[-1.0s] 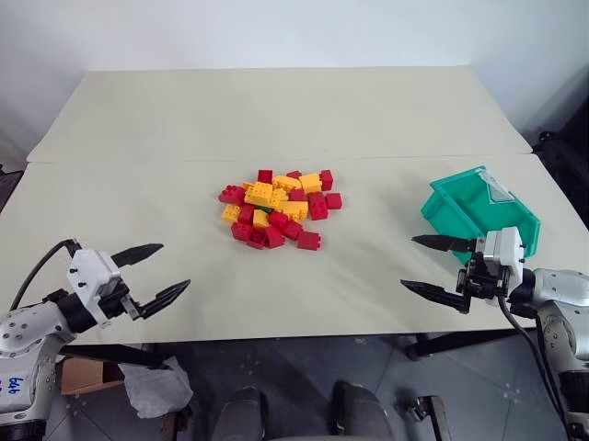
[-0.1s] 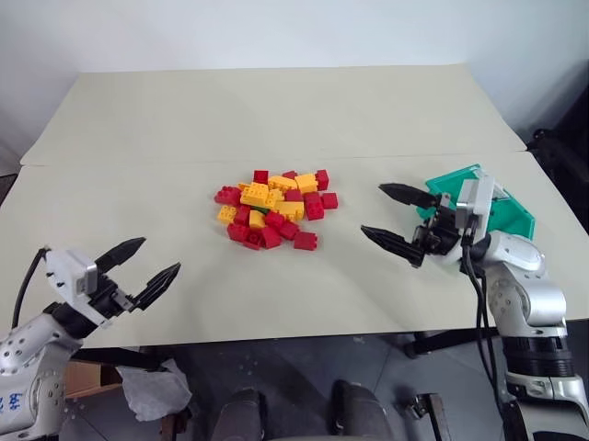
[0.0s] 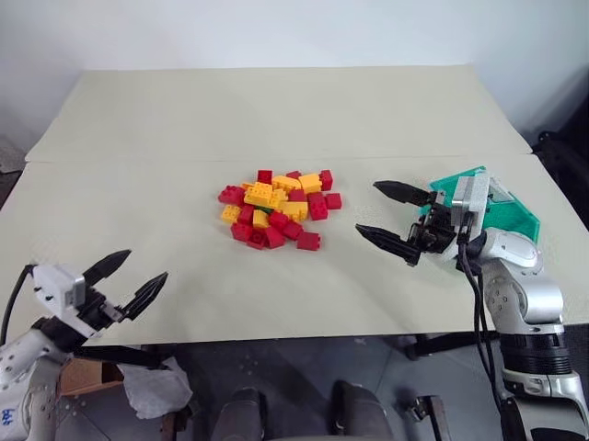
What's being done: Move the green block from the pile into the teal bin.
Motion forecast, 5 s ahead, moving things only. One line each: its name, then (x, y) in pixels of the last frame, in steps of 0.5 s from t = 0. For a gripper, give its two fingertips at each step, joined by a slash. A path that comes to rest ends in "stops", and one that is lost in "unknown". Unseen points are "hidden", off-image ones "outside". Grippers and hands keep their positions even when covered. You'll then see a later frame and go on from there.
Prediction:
green block: (264, 208) (262, 209) (269, 209) (274, 208) (275, 205) (277, 199) stops
large yellow block: (260, 194) (258, 195) (264, 194) (270, 194) (267, 186) (260, 165) stops
red block: (242, 232) (240, 232) (246, 232) (252, 231) (253, 230) (254, 230) (244, 244) (230, 259) stops
left gripper: (132, 250)/(168, 272) (122, 249)/(161, 271) (105, 277)/(144, 296) (199, 246)/(205, 253) (270, 202)/(270, 206) (268, 175)/(267, 180) (275, 215)/(276, 219) (225, 204)/(230, 218) (215, 192)/(229, 222) (260, 175)/(268, 213) (276, 186)/(282, 215)
right gripper: (373, 184)/(355, 225) (375, 197)/(356, 234) (374, 209)/(360, 250) (402, 225)/(385, 266) (430, 226)/(404, 266) (436, 225)/(403, 262) (429, 222)/(396, 261) (427, 221)/(394, 259) (429, 222)/(396, 260) (431, 219)/(398, 257) (439, 217)/(401, 255)

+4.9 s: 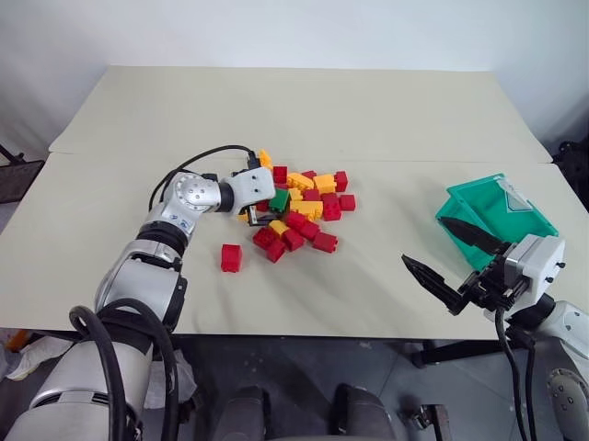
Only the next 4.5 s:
green block: (279, 200) (280, 197) (298, 166) (370, 244) (395, 274) (395, 275) (392, 274) (393, 273) (393, 267) (401, 243)
left gripper: (275, 186)/(282, 216) (278, 186)/(282, 209) (295, 157)/(298, 186) (371, 221)/(367, 256) (376, 211)/(373, 253) (261, 197)/(271, 237) (235, 238)/(247, 281) (244, 249)/(258, 294) (249, 243)/(264, 289) (254, 237)/(270, 282)
right gripper: (438, 218)/(401, 255) (441, 215)/(402, 252) (447, 220)/(409, 256) (476, 247)/(430, 280) (485, 252)/(436, 285) (523, 260)/(477, 291) (451, 260)/(430, 300) (398, 256)/(384, 290) (386, 253)/(375, 279) (392, 231)/(381, 255)

